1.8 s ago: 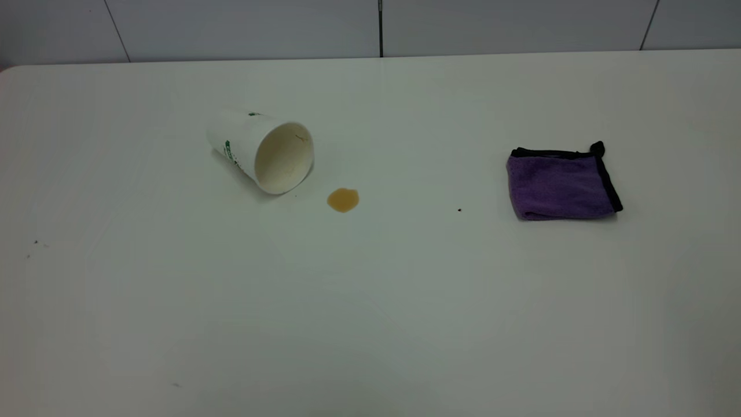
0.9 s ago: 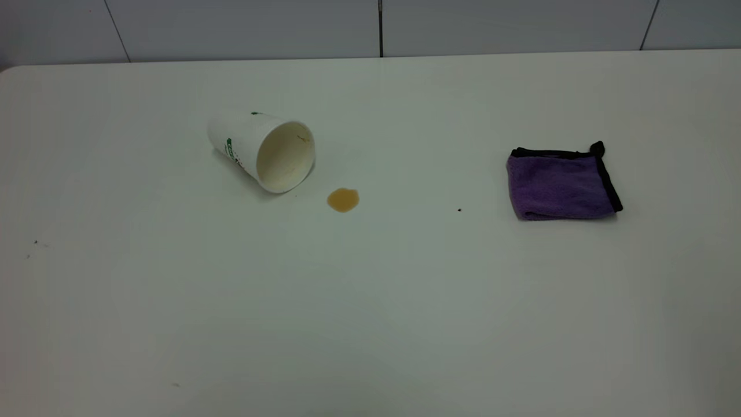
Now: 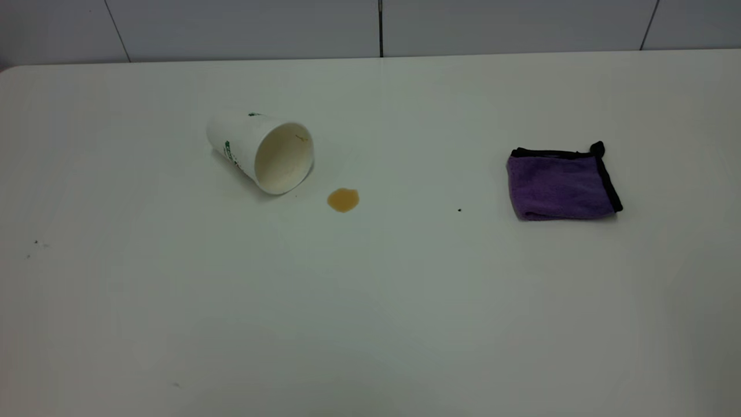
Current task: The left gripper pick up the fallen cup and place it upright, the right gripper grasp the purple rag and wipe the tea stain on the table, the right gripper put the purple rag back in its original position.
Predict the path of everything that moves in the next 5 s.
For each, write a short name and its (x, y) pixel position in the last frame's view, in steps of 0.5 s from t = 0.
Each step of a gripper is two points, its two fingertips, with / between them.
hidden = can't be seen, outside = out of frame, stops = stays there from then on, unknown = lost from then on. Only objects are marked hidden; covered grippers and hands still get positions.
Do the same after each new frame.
robot's left gripper: outside outside outside/(29, 69) (203, 102)/(241, 123) (259, 96)/(291, 125) (245, 103)/(278, 132) (247, 99)/(278, 130) (248, 115)/(277, 146) (244, 126)/(270, 157) (241, 120)/(263, 148) (236, 117)/(236, 117)

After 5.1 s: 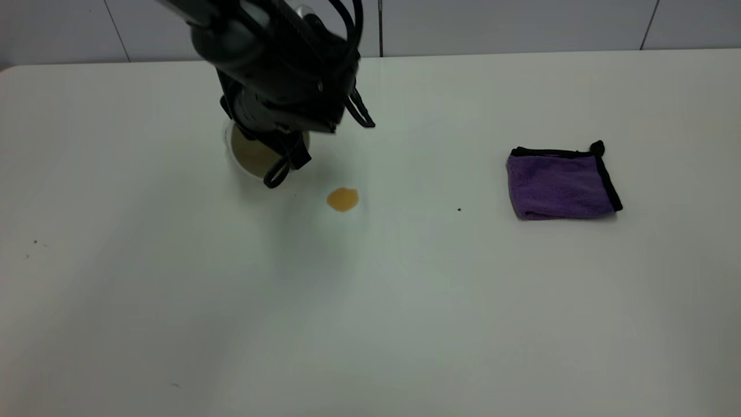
robot's left gripper: (240, 114)/(240, 114) (238, 129)/(238, 129) (249, 141)/(250, 141) (245, 140)/(248, 141) (228, 96)/(255, 105) outside/(266, 4) outside outside outside outside outside

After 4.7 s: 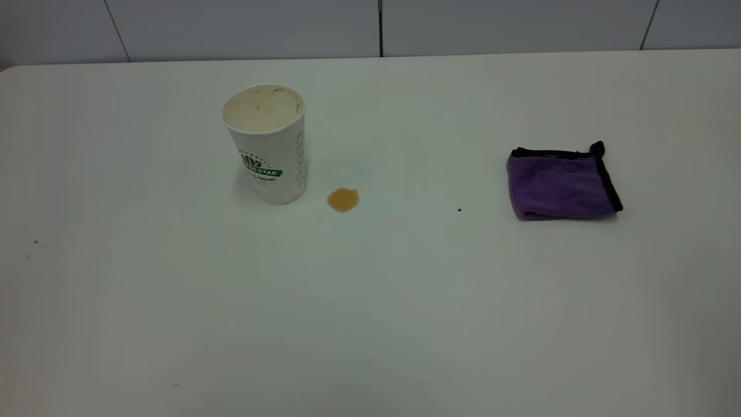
robot's right gripper: outside outside outside outside outside outside outside outside outside (608, 73)/(656, 63) (553, 136)/(590, 125)

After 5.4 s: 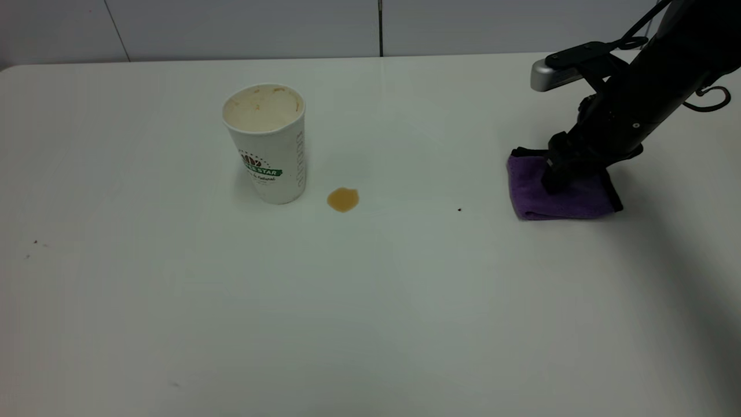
purple rag with black trim: (563, 184) (525, 182) (433, 182) (383, 192) (367, 218) (370, 233) (409, 196) (512, 188) (558, 193) (584, 197) (584, 197)
robot's right gripper: (553, 169)/(588, 154) (539, 166)/(542, 164) (430, 157)/(432, 156) (381, 171)/(383, 169) (363, 196)/(365, 195) (359, 225)/(360, 223) (406, 168)/(409, 166) (526, 167)/(529, 166) (556, 180)/(563, 178) (572, 114)/(602, 105) outside

